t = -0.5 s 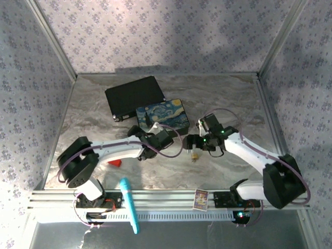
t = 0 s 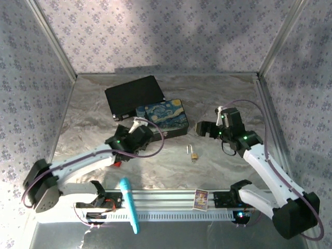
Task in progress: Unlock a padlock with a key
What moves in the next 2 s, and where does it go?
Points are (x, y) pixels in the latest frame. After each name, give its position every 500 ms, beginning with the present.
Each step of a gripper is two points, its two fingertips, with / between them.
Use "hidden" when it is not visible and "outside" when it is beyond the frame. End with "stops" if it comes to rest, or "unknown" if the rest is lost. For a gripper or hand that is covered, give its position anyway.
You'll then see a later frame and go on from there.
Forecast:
robot's left gripper: (123, 125)/(143, 131) (97, 122)/(117, 118) (81, 123)/(99, 116) (79, 124)/(97, 117) (87, 122)/(105, 118)
robot's right gripper: (199, 126)/(217, 128) (223, 126)/(242, 130) (229, 125)/(247, 129) (228, 121)/(247, 124) (225, 121)/(243, 123)

